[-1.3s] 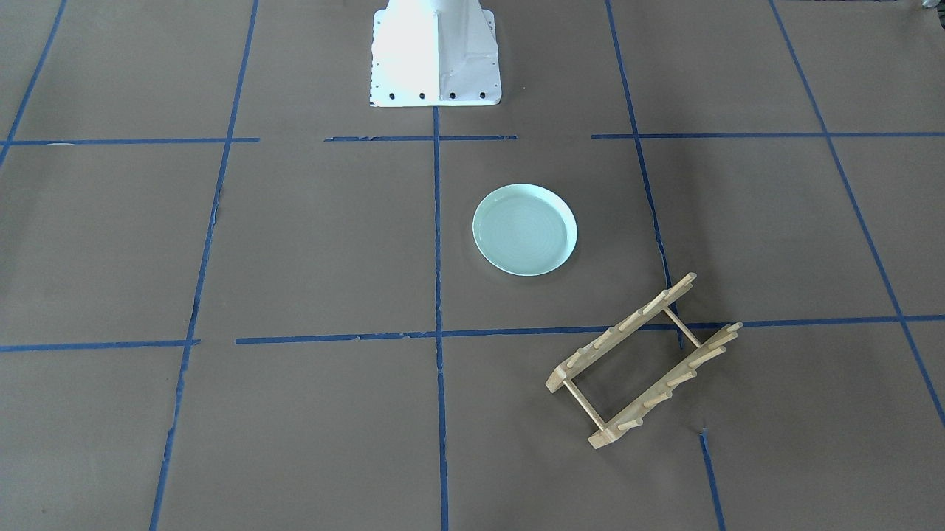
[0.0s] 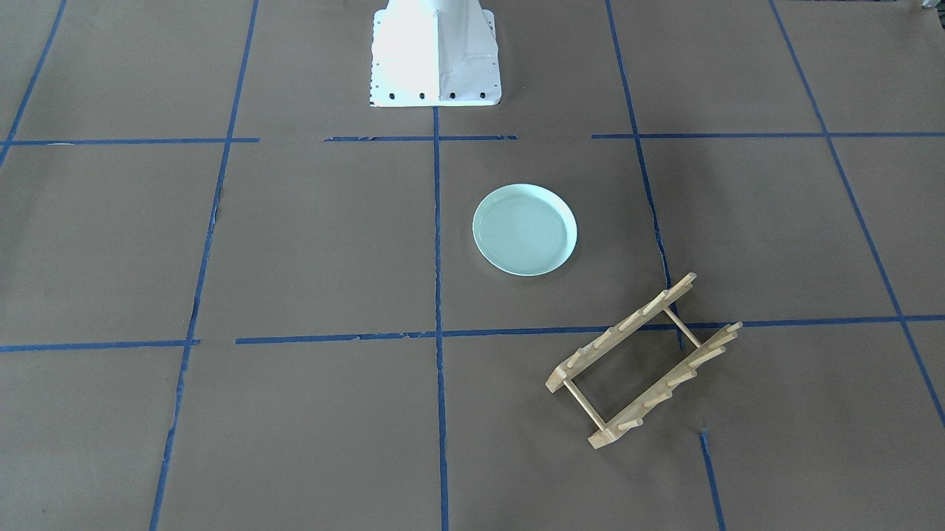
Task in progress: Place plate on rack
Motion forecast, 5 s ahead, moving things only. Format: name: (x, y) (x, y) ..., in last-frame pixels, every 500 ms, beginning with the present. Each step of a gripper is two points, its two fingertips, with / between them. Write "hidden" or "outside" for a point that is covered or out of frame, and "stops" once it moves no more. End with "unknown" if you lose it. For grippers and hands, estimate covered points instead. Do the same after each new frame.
light green plate: (524, 230) (524, 230) (524, 230) (524, 230) (524, 230) (522, 229) (517, 226) (512, 224) (530, 239) (559, 265) (637, 305)
robot's left gripper: outside/(936, 202) (824, 222)/(767, 221) (626, 228)/(571, 243) (515, 248)/(464, 272) (496, 250)/(455, 270) (488, 254)/(469, 263) (492, 252)/(476, 260) (476, 243)/(475, 244) (457, 224)/(456, 225) (522, 256)/(520, 257) (631, 275)/(630, 274)

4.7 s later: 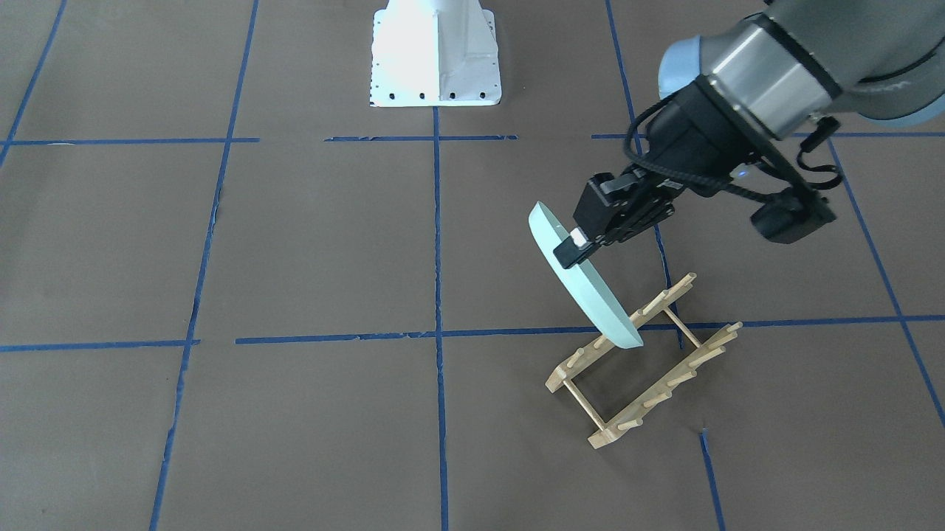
light green plate: (586, 274) (656, 319) (694, 361) (673, 363) (652, 364) (639, 367) (629, 372) (622, 376) stops
robot's left gripper: (561, 262)/(560, 262) (659, 290)/(658, 290) (705, 327)/(705, 326) (679, 340)/(679, 340) (656, 340)/(656, 339) (648, 339)/(648, 339) (657, 350)/(651, 346) (681, 333)/(662, 335) (769, 298)/(724, 299) outside/(895, 246) outside

